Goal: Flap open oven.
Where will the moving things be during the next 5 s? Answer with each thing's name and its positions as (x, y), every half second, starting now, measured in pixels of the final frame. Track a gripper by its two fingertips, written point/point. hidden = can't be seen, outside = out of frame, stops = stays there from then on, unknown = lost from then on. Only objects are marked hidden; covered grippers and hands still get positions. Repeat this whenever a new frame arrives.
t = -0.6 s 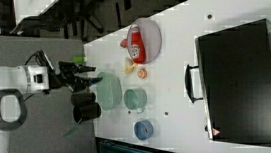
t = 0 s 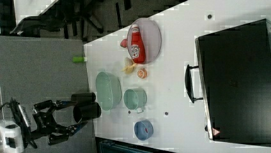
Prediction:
oven door with black handle: (202, 84) (202, 84) (202, 84) (202, 84) (202, 84) (202, 84) (202, 84) (202, 84) (198, 83) (195, 83) (193, 82)
black robot gripper: (77, 103)/(86, 123) (95, 103)/(102, 117) (113, 102)/(118, 111) (133, 102)/(136, 105) (162, 97)/(165, 97) (187, 92)/(189, 90) (191, 90)/(194, 88) (195, 88)/(199, 86) (189, 86)/(192, 85) (183, 84)/(185, 83) (180, 85)/(182, 84)

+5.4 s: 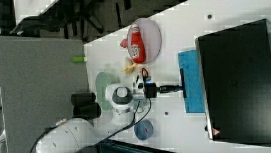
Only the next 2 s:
black robot gripper: (182, 88)/(184, 88) (176, 85)/(177, 86) (146, 82)/(148, 85) (117, 83)/(119, 86) (104, 90)/(106, 94)

